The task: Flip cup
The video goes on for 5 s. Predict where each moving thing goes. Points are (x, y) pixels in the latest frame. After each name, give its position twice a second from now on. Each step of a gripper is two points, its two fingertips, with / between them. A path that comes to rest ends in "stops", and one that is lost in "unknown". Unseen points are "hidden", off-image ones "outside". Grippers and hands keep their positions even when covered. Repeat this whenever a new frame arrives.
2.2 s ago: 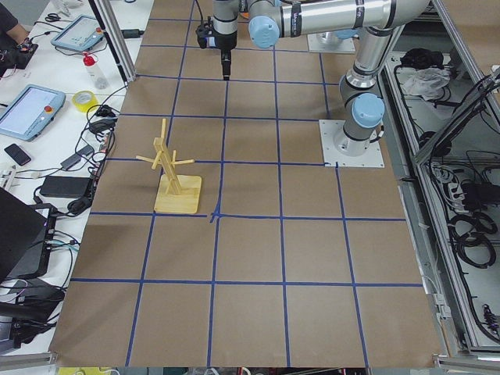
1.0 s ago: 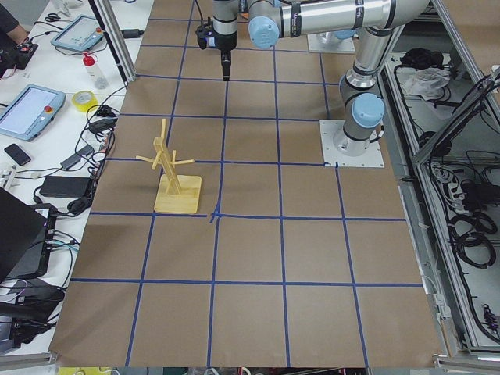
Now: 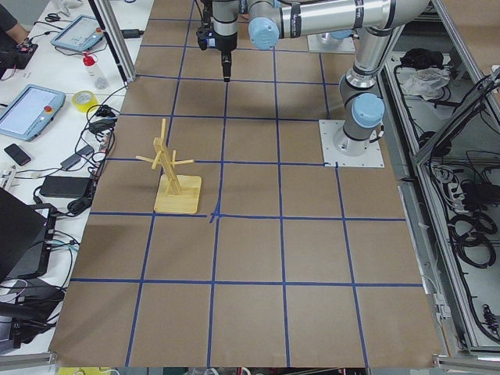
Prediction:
light blue cup: (213, 40) (213, 40) (213, 40) (213, 40) (213, 40) (213, 39) (213, 45) (215, 53) (216, 64) (218, 71) (220, 77)
robot's right gripper: (208, 26)/(211, 15) (210, 36)/(213, 26) (212, 42)/(214, 32) (212, 44)/(213, 34) (213, 46)/(214, 36) (210, 41)/(210, 32) (214, 52)/(210, 43) (216, 63)/(210, 53) (222, 70)/(209, 63) (227, 78)/(212, 76) (228, 83)/(213, 81)

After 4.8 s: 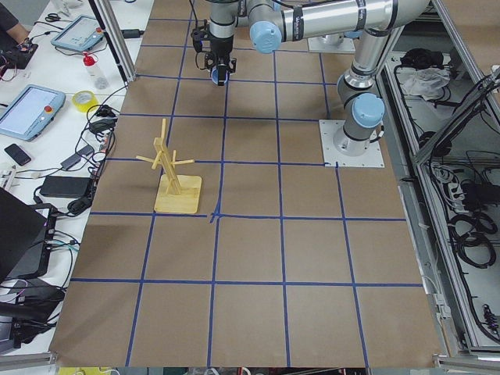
light blue cup: (220, 75) (221, 80) (223, 84) (221, 86) (221, 86) (221, 86) (221, 86) (221, 86) (221, 86) (221, 86) (217, 84)
robot's left gripper: (221, 86)/(219, 70) (221, 86)/(219, 70) (221, 87)/(219, 71) (220, 88)/(219, 71) (221, 91)/(220, 74) (220, 87)/(218, 69) (214, 88)/(213, 69) (219, 90)/(218, 72) (221, 88)/(220, 70) (222, 78)/(221, 73) (214, 78)/(213, 74)
robot's right gripper: (227, 80)/(212, 78) (229, 86)/(214, 84) (231, 87)/(215, 85) (230, 77)/(212, 74) (230, 44)/(215, 37) (239, 6)/outside outside outside stops

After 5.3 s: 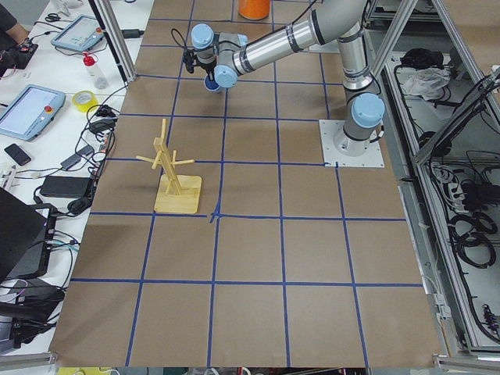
light blue cup: (213, 83) (204, 85) (199, 94) (196, 107) (193, 121) (191, 126) stops
robot's left gripper: (209, 78)/(209, 77) (199, 78)/(199, 77) (186, 93)/(186, 93) (187, 109)/(187, 109) (189, 115)/(189, 114) (190, 118)/(193, 109) (197, 106)/(199, 92) (208, 89)/(209, 75) (209, 83)/(210, 69) (213, 77)/(214, 61) (226, 75)/(226, 59)

